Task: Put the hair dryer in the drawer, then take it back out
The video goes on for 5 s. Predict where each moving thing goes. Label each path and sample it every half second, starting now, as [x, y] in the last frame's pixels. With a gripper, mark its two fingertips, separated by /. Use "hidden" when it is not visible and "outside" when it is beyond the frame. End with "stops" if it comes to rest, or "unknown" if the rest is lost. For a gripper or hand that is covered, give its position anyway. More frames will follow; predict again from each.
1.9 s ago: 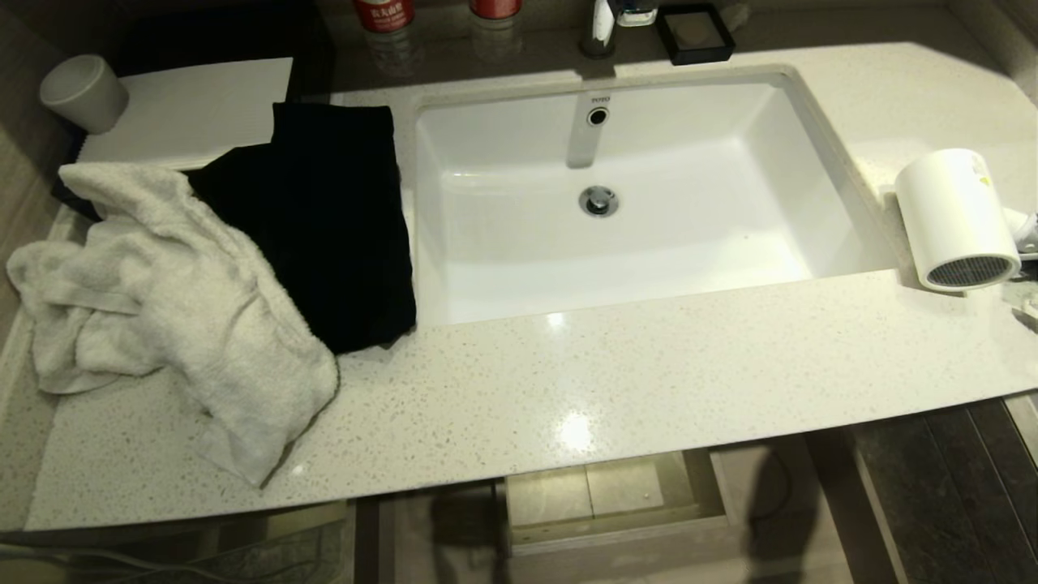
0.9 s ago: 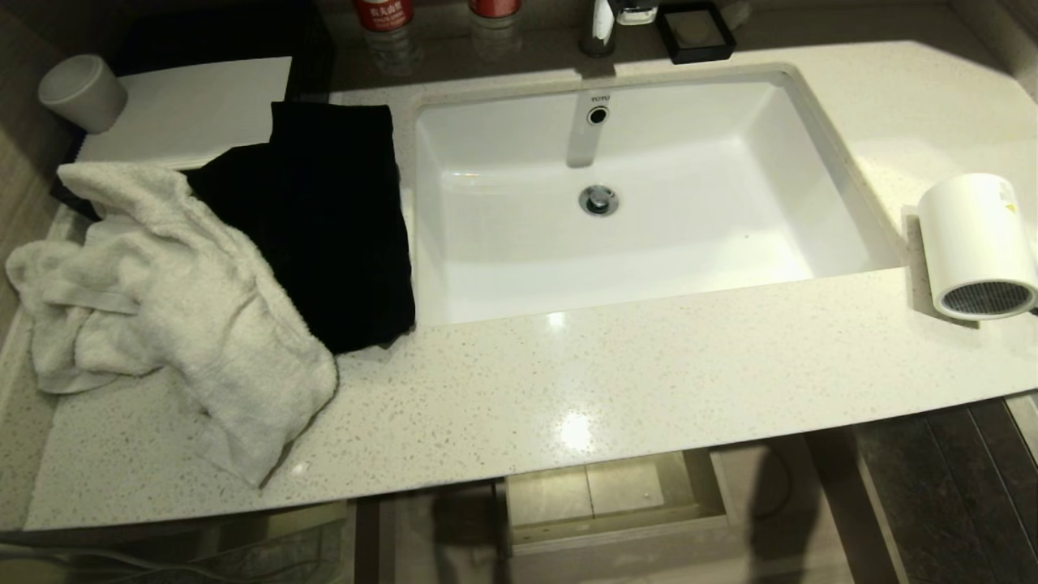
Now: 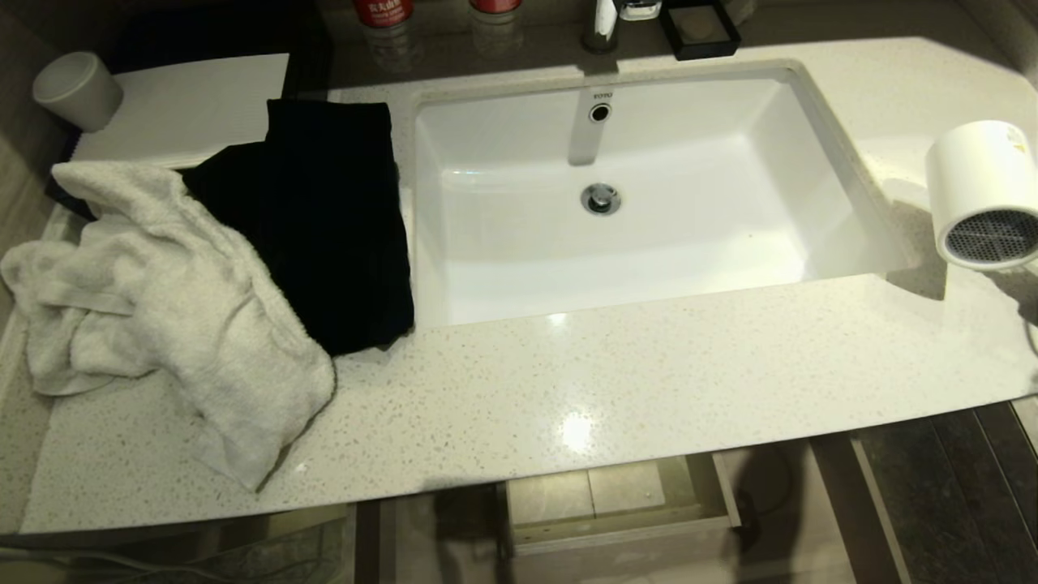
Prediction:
white hair dryer: [1004, 201] [1022, 147] [1022, 119] [1023, 90] [1022, 89] [1018, 100] [1010, 148] [1000, 187] [984, 218] [966, 243] [945, 258]
light wooden drawer: [624, 542] [624, 540] [622, 517] [617, 480] [613, 446] [610, 417] [612, 403] [616, 393] [621, 387] [629, 383] [629, 383]
robot's right gripper: outside outside outside outside outside outside outside outside outside [1017, 319]/outside [981, 310]/[1019, 297]

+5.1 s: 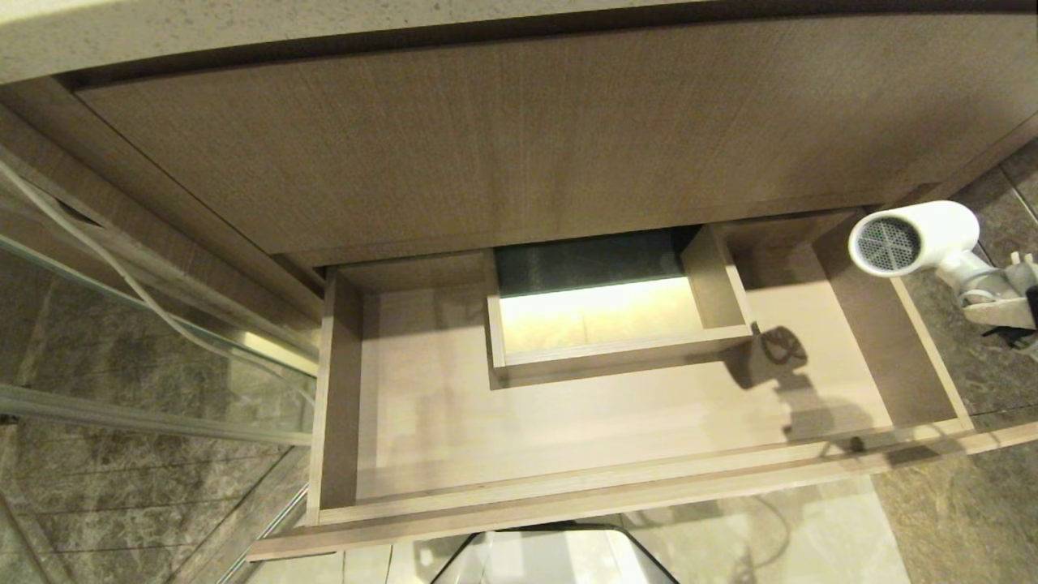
white hair dryer: [942, 260] [877, 298] [803, 311] [798, 318] [795, 321] [795, 321] [795, 321] [795, 321] [782, 295] [763, 249] [754, 222]
light wooden drawer: [629, 383] [629, 383] [629, 383] [629, 383] [629, 383] [629, 383] [629, 383] [629, 383] [623, 355] [611, 307] [606, 283]
robot's right gripper: [969, 312]/[1005, 300] [881, 329]/[909, 322] [809, 326]/[831, 319] [787, 326]/[825, 312] [825, 276]/[868, 264] [931, 297]/[933, 296] [954, 493]/[956, 493] [913, 486]/[915, 485] [884, 438]/[886, 438] [878, 404]/[880, 403] [881, 257]/[883, 256]

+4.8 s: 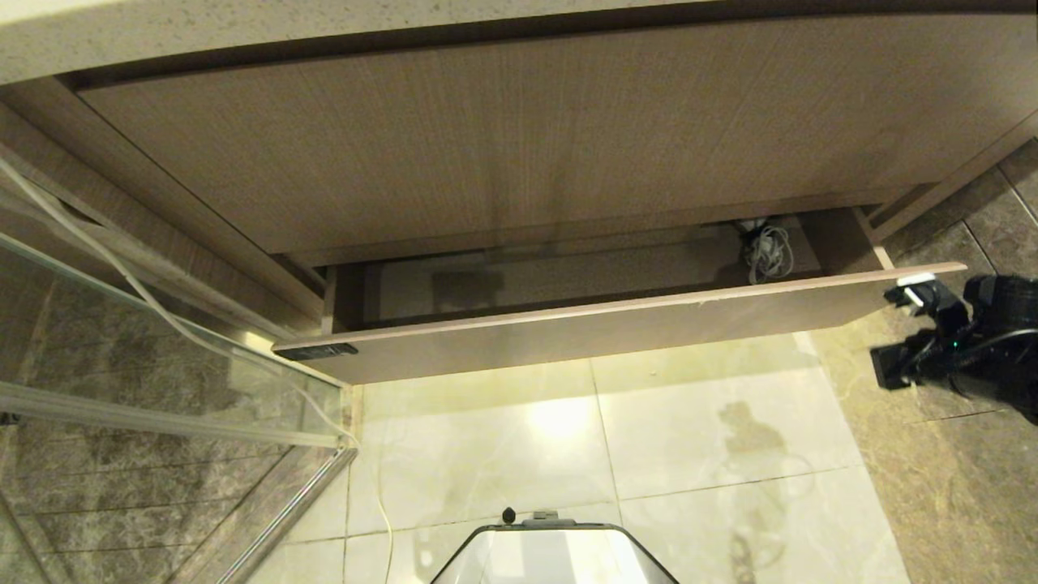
light wooden drawer: [607, 287] [605, 277] [603, 272] [605, 278] [606, 281] [603, 271] [600, 260] stops
robot's right gripper: [873, 345]/[875, 344] [889, 241]/[891, 240] [887, 302]/[889, 302] [876, 313]/[878, 312] [856, 267]/[858, 267] [854, 245]/[856, 244] [859, 216]/[861, 216] [851, 222]/[853, 222] [854, 223]/[856, 223] [870, 245]/[872, 245] [1031, 282]/[1034, 281]

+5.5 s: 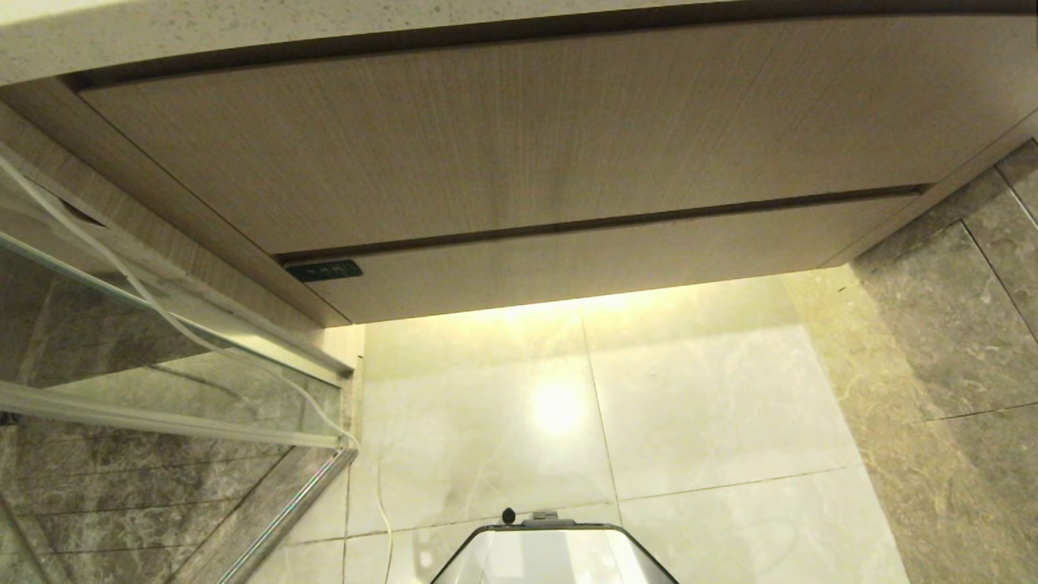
robot's right gripper: outside outside outside outside outside outside outside outside [743, 235]/[789, 209] [699, 269]/[740, 232] [690, 294]/[710, 237]

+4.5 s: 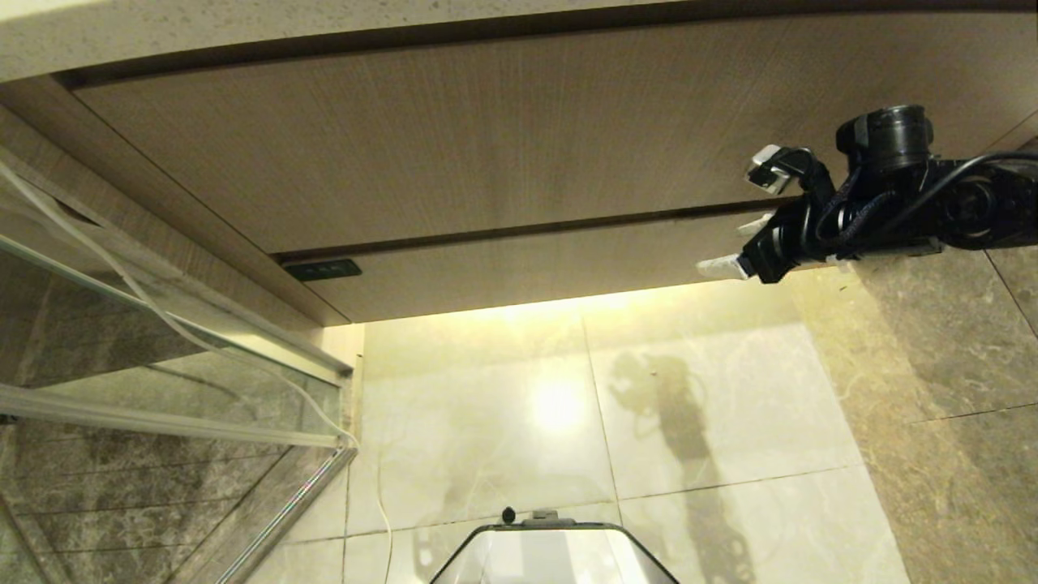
robot's right gripper: [698, 270]/[737, 232] [690, 294]/[711, 237] [694, 302]/[707, 240] [680, 266]/[697, 202] [677, 265]/[694, 203] [681, 277]/[699, 218] [683, 274]/[701, 213] [682, 270]/[701, 208] [674, 267]/[694, 208] [670, 280]/[689, 224] [679, 303]/[698, 255]

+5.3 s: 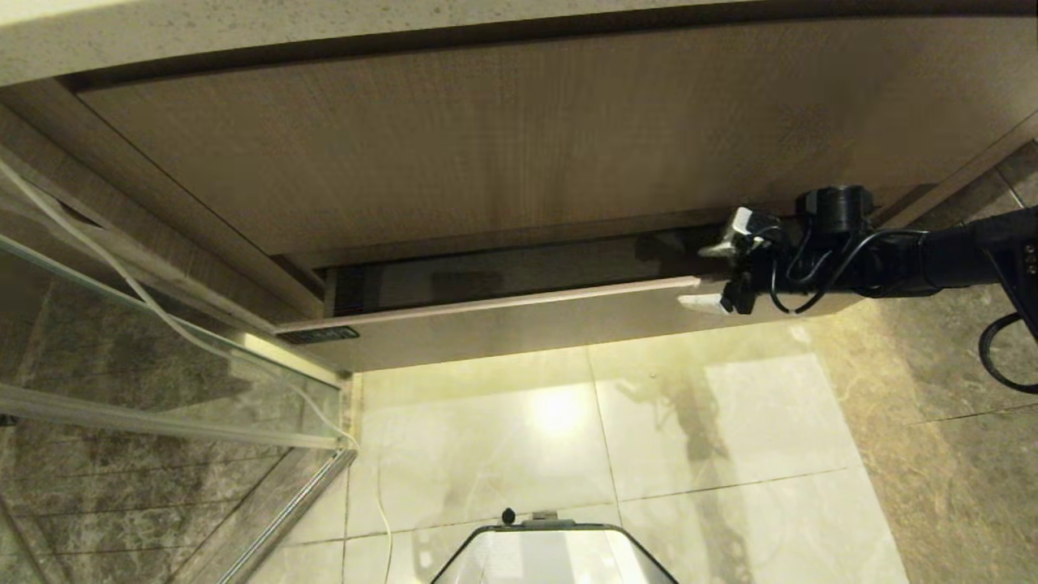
white hair dryer: hidden hidden [757, 230] [764, 246] [772, 269] [784, 295] [791, 311] [794, 318] stops
light wooden drawer: [605, 279] [605, 279] [606, 288] [611, 305] [617, 327] [623, 354] [627, 372] [629, 381] stops
robot's right gripper: [681, 306]/[702, 259] [687, 301]/[714, 261] [744, 308]/[780, 272] [800, 302]/[828, 277] [869, 285]/[871, 284] [911, 293]/[918, 291] [870, 329]/[910, 315] [825, 334]/[868, 314] [792, 341]/[832, 320] [783, 343]/[824, 320] [782, 348]/[820, 327]

